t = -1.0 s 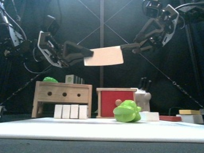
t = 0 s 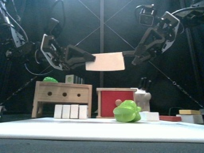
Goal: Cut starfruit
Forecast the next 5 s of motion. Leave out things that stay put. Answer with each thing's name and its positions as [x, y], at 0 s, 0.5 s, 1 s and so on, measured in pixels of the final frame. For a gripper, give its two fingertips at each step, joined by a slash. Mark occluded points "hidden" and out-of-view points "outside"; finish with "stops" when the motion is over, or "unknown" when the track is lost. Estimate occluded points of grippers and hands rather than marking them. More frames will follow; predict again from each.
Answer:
wooden toy cleaver: [108, 61] [112, 66] [116, 71] [118, 77] [120, 84] [121, 89] [121, 92] [121, 94] [119, 95] [119, 97] [119, 100]
green toy starfruit: [127, 112] [127, 112] [127, 112] [127, 112] [127, 112] [127, 112] [126, 112] [125, 112] [124, 112] stops
left gripper: [95, 58]/[94, 58] [99, 62]/[98, 62] [103, 67]/[102, 66] [106, 73]/[105, 72] [108, 80]/[107, 79] [109, 85]/[108, 84] [110, 88]/[108, 88] [109, 91]/[107, 90] [107, 92]/[106, 91] [106, 94]/[105, 93] [106, 96]/[105, 96]
right gripper: [134, 54]/[133, 63] [138, 59]/[136, 66] [141, 64]/[140, 68] [143, 71]/[141, 74] [144, 77]/[142, 80] [145, 83]/[143, 85] [146, 87]/[143, 88] [145, 89]/[143, 89] [146, 90]/[144, 90] [147, 92]/[145, 93] [148, 96]/[146, 96]

